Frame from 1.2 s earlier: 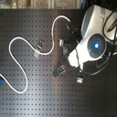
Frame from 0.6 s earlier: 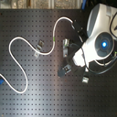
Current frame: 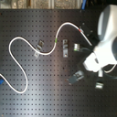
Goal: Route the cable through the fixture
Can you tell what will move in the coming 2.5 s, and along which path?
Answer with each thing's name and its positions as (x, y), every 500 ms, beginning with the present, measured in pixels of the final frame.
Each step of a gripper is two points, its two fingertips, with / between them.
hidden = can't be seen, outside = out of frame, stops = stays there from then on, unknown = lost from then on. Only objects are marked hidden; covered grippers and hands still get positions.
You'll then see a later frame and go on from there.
robot gripper: (98, 53)/(95, 57) (109, 50)/(106, 54) (106, 48)/(103, 52) (102, 47)/(100, 51) (99, 44)/(96, 48) (95, 42)/(93, 46)

